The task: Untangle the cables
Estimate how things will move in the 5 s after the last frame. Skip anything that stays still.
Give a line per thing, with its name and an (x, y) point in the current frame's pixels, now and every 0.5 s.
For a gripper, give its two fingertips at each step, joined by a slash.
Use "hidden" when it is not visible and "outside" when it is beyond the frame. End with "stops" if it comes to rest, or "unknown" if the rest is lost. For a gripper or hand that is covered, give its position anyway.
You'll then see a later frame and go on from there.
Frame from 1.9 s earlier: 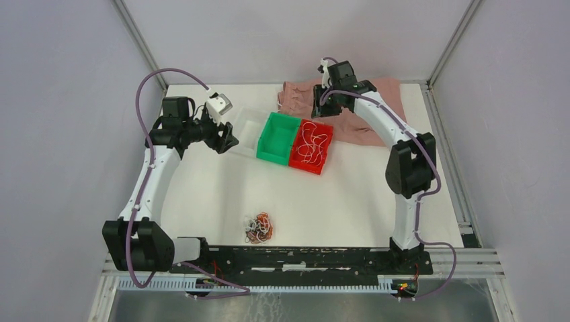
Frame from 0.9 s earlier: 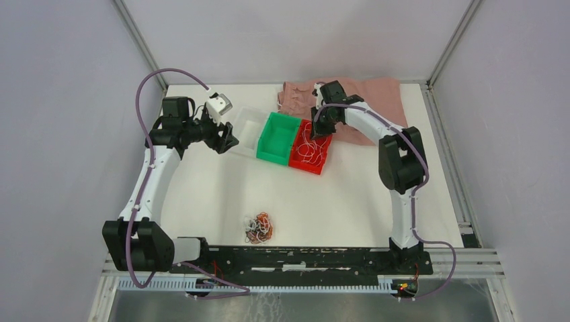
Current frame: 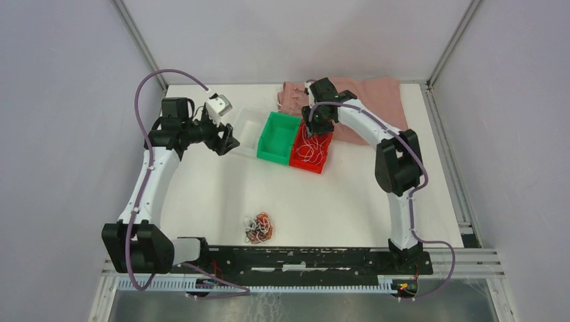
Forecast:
tangled cable bundle: (258, 228) (258, 228) (258, 228) (258, 228) (258, 228) (258, 226) (257, 212) (254, 188) (253, 182) (257, 212) (257, 208)
thin white cable: (257, 228) (257, 228) (257, 228) (257, 228) (257, 228) (257, 226) (256, 211) (254, 187) (253, 181) (257, 210) (256, 207)
robot's left gripper: (227, 129)/(239, 143) (227, 131)/(239, 144) (230, 142)/(241, 160) (240, 199)/(240, 218) (245, 211)/(245, 222) (248, 210)/(248, 210) (247, 182)/(247, 182) (245, 176)/(245, 176) (247, 180)/(247, 180) (248, 182)/(248, 182) (248, 177)/(248, 177)
robot's right gripper: (308, 138)/(318, 136) (310, 136)/(319, 135) (290, 168)/(302, 161) (286, 193)/(305, 179) (299, 189)/(320, 179) (294, 183)/(314, 173) (290, 184)/(308, 174) (258, 187)/(271, 170) (252, 182)/(265, 167) (251, 175)/(265, 161) (271, 171)/(287, 159)

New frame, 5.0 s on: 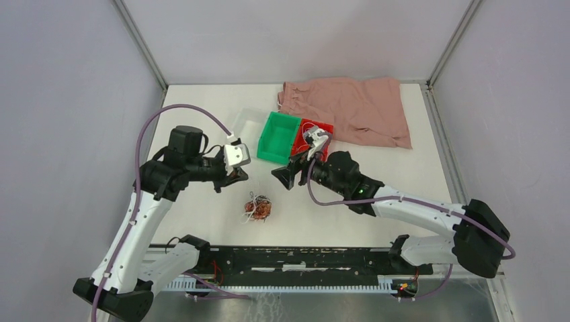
tangled cable bundle: (257, 208) (254, 181) (257, 184) (263, 190) (272, 201) (272, 201) (273, 200) (273, 200) (270, 197) (255, 182) (255, 184)
thin white cable: (256, 206) (255, 178) (257, 179) (262, 185) (274, 203) (273, 203) (273, 202) (273, 202) (270, 198) (254, 180) (253, 173)
robot's left gripper: (248, 177)/(248, 177) (249, 168)/(249, 168) (250, 162)/(250, 162) (250, 150)/(250, 150) (238, 108)/(238, 108) (243, 164)/(246, 179) (246, 180)/(244, 195) (254, 181)/(250, 191) (250, 178)/(250, 178) (254, 164)/(254, 164) (253, 158)/(253, 158)
robot's right gripper: (272, 172)/(287, 159) (250, 184)/(258, 168) (246, 177)/(254, 167) (245, 182)/(252, 173) (252, 191)/(261, 183) (265, 182)/(275, 173) (290, 169)/(302, 162) (295, 163)/(307, 159) (292, 165)/(304, 160) (262, 179)/(272, 164) (249, 178)/(255, 168)

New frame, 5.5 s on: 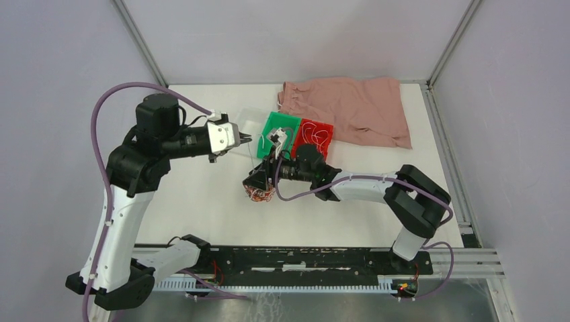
tangled cable bundle: (259, 189) (261, 194) (258, 187) (261, 192) (260, 205) (260, 205) (257, 199) (254, 191) (260, 196) stops
thin white cable: (255, 170) (250, 141) (234, 103) (226, 111) (231, 141) (234, 142) (238, 157) (251, 184) (257, 190) stops
robot's left gripper: (252, 138)/(252, 138) (244, 87)/(244, 87) (209, 8)/(209, 8) (203, 30)/(203, 30) (228, 77)/(228, 77) (229, 75)/(229, 75) (223, 103)/(224, 104) (246, 172)/(253, 189) (250, 170)/(256, 185) (254, 171)/(256, 175) (253, 171)/(253, 171)
robot's right gripper: (244, 182)/(250, 174) (246, 189)/(253, 182) (244, 190)/(252, 182) (248, 193)/(258, 183) (244, 184)/(252, 172) (241, 190)/(249, 180) (244, 180)/(244, 180) (250, 177)/(250, 177) (253, 178)/(253, 178) (254, 182)/(254, 182) (254, 183)/(254, 183)

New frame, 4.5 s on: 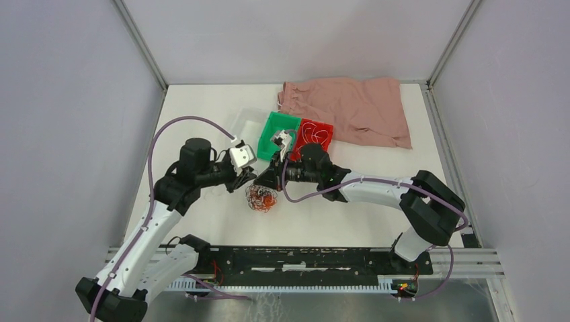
tangled cable bundle: (261, 198) (261, 199) (258, 195) (262, 200) (268, 207) stops
thin white cable: (257, 192) (256, 191) (255, 186) (250, 171) (244, 154) (238, 150) (278, 127) (294, 125) (308, 123) (314, 132) (311, 146)
robot's left gripper: (254, 171)/(257, 175) (253, 171)/(253, 171) (256, 164)/(256, 164) (255, 155)/(255, 155) (247, 122)/(247, 122) (250, 109)/(250, 109) (285, 97)/(285, 97) (322, 76)/(322, 76) (332, 82)/(332, 82) (324, 109)/(324, 109) (312, 134)/(312, 134)
robot's right gripper: (254, 182)/(254, 182) (254, 183)/(254, 183) (245, 181)/(247, 178) (244, 182)/(245, 180) (250, 192)/(252, 190) (250, 185)/(253, 181) (300, 140)/(306, 139) (335, 140)/(342, 140) (345, 142)/(350, 143) stops

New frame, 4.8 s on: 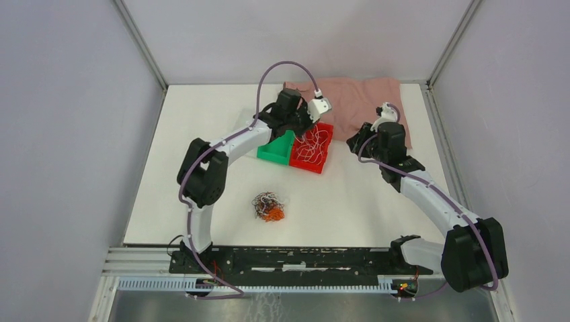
robot's left gripper: (314, 128)/(314, 128) (316, 136)/(319, 144) (311, 122)/(316, 140) (258, 107)/(268, 121) (225, 124)/(238, 135) (225, 126)/(236, 137) (228, 132)/(235, 139) (230, 137)/(235, 143) (231, 150)/(234, 154) (228, 146)/(236, 164) (224, 139)/(235, 158)
robot's right gripper: (349, 141)/(353, 141) (349, 142)/(353, 142) (343, 143)/(348, 145) (316, 133)/(320, 133) (296, 143)/(296, 143) (299, 141)/(300, 141) (304, 143)/(305, 143) (308, 141)/(308, 141) (307, 150)/(308, 150) (315, 155)/(317, 155) (308, 146)/(323, 139)

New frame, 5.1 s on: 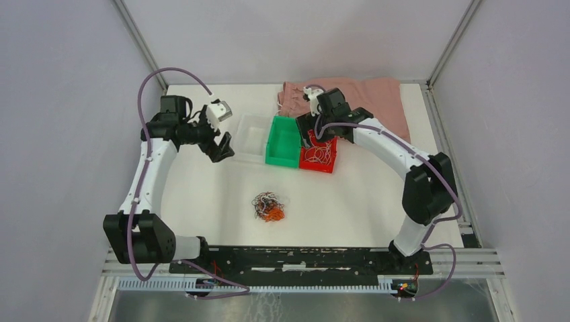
tangled cable bundle: (268, 207) (268, 207) (268, 207) (268, 207) (268, 206) (262, 201) (262, 196) (259, 185) (249, 185) (244, 181) (263, 184)
robot's left gripper: (221, 135)/(234, 153) (210, 120)/(228, 135) (253, 178)/(257, 197) (263, 187)/(264, 200) (267, 194)/(267, 194) (265, 182)/(265, 182) (263, 179)/(263, 179) (263, 177)/(263, 177) (265, 169)/(265, 169) (268, 147)/(268, 147) (266, 145)/(266, 145)
robot's right gripper: (303, 143)/(323, 134) (301, 132)/(324, 128) (297, 169)/(310, 164) (305, 169)/(318, 164) (308, 168)/(316, 165) (284, 177)/(298, 168) (264, 188)/(276, 172) (258, 170)/(274, 159) (252, 170)/(269, 164) (254, 173)/(268, 170) (271, 174)/(287, 169)

